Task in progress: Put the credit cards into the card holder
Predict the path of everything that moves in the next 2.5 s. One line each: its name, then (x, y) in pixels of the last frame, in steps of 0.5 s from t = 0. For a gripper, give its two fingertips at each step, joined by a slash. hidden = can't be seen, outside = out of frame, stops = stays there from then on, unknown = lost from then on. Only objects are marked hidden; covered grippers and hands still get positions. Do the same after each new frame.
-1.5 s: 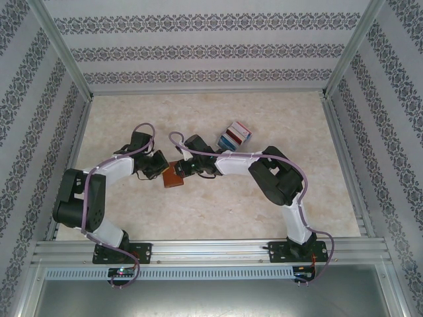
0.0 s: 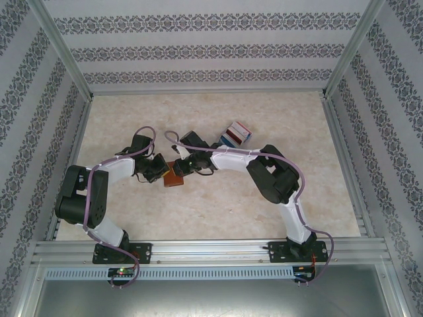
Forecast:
robot's left gripper: (168, 171)/(168, 171) (168, 171)/(168, 170) (149, 141)/(153, 139) (125, 146)/(149, 142) (133, 153)/(155, 156) (126, 150)/(148, 150)
robot's right gripper: (175, 172)/(176, 172) (175, 173)/(178, 173) (199, 156)/(206, 154) (269, 138)/(296, 137) (281, 164)/(306, 165) (276, 146)/(299, 148)

